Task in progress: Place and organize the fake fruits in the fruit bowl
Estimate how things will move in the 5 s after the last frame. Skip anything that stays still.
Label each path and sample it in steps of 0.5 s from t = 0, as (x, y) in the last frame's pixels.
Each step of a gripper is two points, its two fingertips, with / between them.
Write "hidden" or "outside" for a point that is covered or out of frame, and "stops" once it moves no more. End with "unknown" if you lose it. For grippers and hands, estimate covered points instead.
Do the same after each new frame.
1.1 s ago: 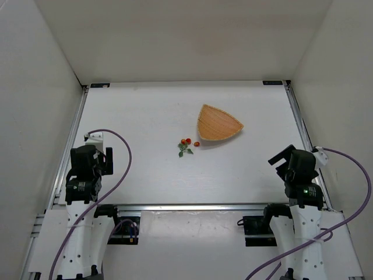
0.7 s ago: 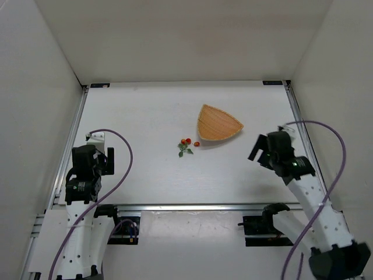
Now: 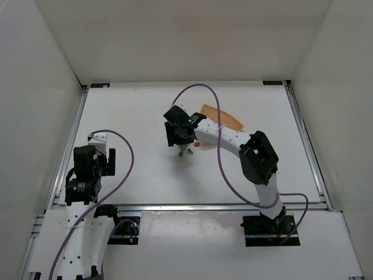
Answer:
red cherry sprig with green leaves: (185, 147) (187, 149) (181, 147) (183, 129) (214, 116) (217, 125) stops
robot's left gripper: (85, 162)/(108, 163) (86, 163)/(108, 164) (87, 163)/(109, 164) (91, 161)/(113, 165) (105, 132)/(124, 141) (164, 130)/(174, 145) (186, 135)/(194, 145) (190, 138)/(197, 145) (192, 140)/(195, 144) (193, 141)/(194, 142) (189, 143)/(189, 143)
robot's right gripper: (171, 145)/(183, 143) (178, 151)/(188, 150) (180, 151)/(180, 151) (182, 124)/(182, 124) (213, 115)/(218, 116) (221, 123)/(230, 125) (235, 131)/(245, 135) (239, 131)/(248, 135) (241, 131)/(250, 135) (244, 130)/(253, 134) (247, 129)/(255, 133)

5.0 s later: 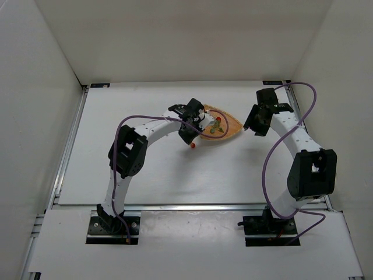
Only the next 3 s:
single red cherry: (192, 145) hidden hidden (210, 127) stops
robot's left gripper: (190, 143)/(190, 143) (191, 118)/(191, 118) (205, 121)/(206, 122) (188, 106)/(201, 120) (92, 123)/(114, 127) (89, 148)/(111, 148) (91, 151)/(113, 150)
robot's right gripper: (247, 129)/(255, 133) (247, 129)/(255, 133) (249, 129)/(258, 133) (258, 125)/(275, 135) (270, 147)/(288, 160) (268, 147)/(285, 160) (267, 149)/(283, 162)

